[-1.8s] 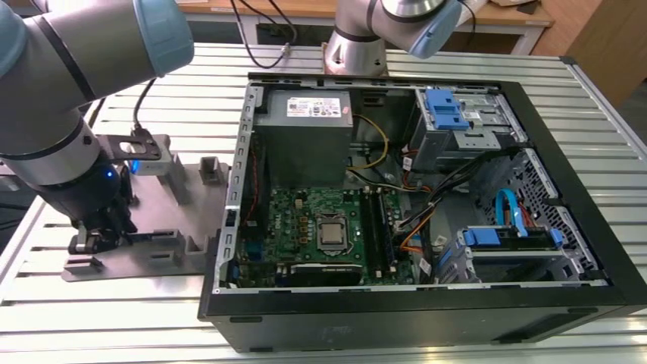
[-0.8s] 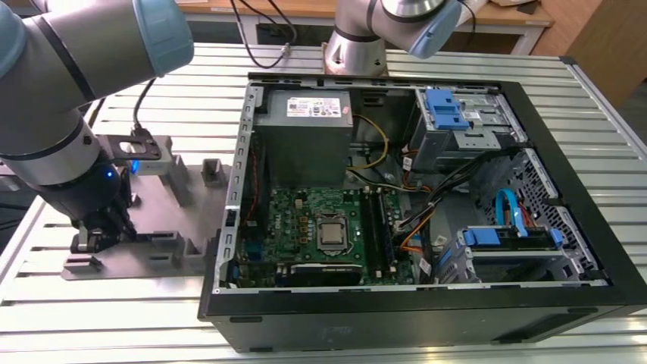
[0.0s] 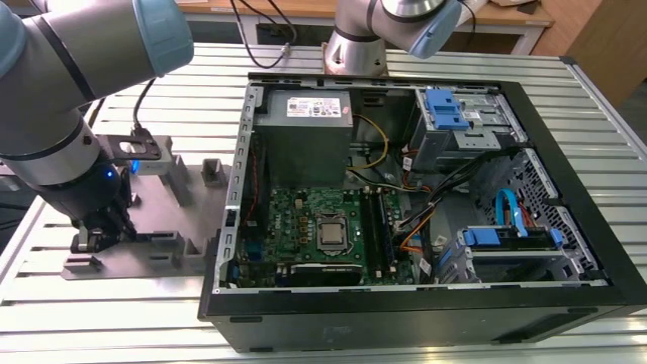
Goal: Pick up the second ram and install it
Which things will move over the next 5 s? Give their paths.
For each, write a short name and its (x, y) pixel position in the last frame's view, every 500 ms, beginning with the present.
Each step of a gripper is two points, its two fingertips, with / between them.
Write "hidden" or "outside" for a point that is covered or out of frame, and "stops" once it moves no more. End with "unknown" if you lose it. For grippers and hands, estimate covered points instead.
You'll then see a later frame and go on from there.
RAM stick: (126, 239) (125, 237) (122, 234) (119, 231) (116, 229) (113, 225) (110, 222) (107, 218) (102, 213) (98, 208) (94, 202)
gripper: (127, 237)/(127, 238) (126, 236)/(126, 237) (123, 233)/(123, 233) (121, 230)/(121, 230) (119, 228)/(119, 228) (117, 225)/(116, 225) (114, 222)/(113, 222) (110, 217)/(110, 218) (107, 213)/(106, 214) (101, 207)/(101, 208) (96, 201)/(96, 201)

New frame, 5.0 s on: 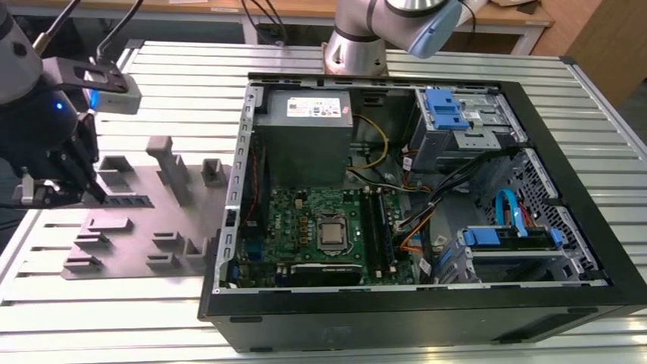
RAM stick: (94, 202) (90, 196) (83, 189) (75, 180) (65, 168) (56, 159) (57, 159) (70, 158) (92, 158) (114, 158) (136, 158)
gripper: (96, 201)/(96, 201) (91, 195)/(91, 196) (85, 188)/(84, 188) (76, 178)/(76, 178) (65, 166)/(65, 166) (56, 155)/(56, 155) (56, 155)/(56, 155) (73, 155)/(72, 155) (95, 155)/(95, 156) (117, 156)/(117, 156) (139, 156)/(139, 156)

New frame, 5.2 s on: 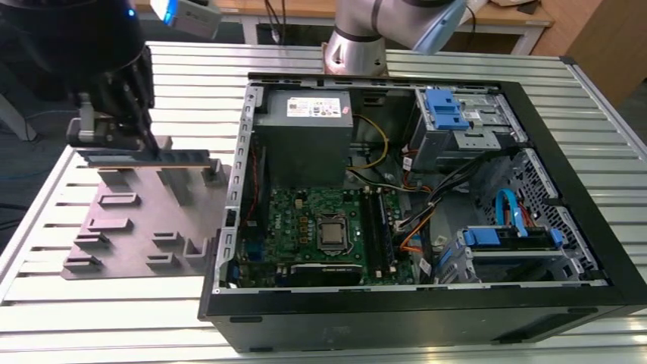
RAM stick: (145, 159) (165, 159) (185, 159) (206, 159) (226, 159) (247, 160) (268, 160) (289, 160) (305, 162) (321, 166) (336, 176)
gripper: (148, 156)/(148, 156) (170, 156)/(170, 157) (191, 157)/(191, 157) (209, 157)/(209, 157) (229, 157)/(229, 158) (250, 158)/(250, 158) (271, 158)/(271, 158) (291, 158)/(291, 159) (309, 159)/(309, 160) (325, 164)/(325, 165) (347, 173)/(347, 173)

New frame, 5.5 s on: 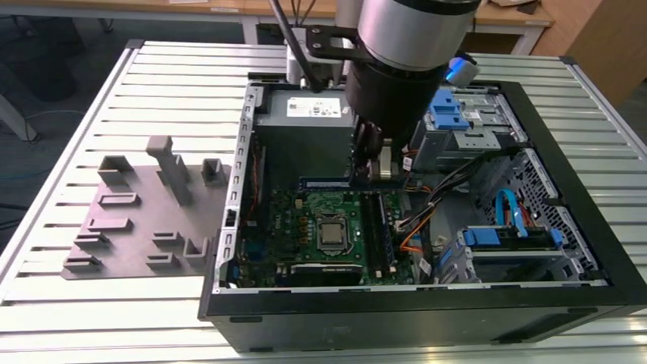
RAM stick: (352, 185) (355, 191) (358, 196) (361, 202) stops
gripper: (357, 183)/(357, 183) (365, 188)/(365, 189) (367, 194)/(367, 194) (366, 200)/(366, 200) stops

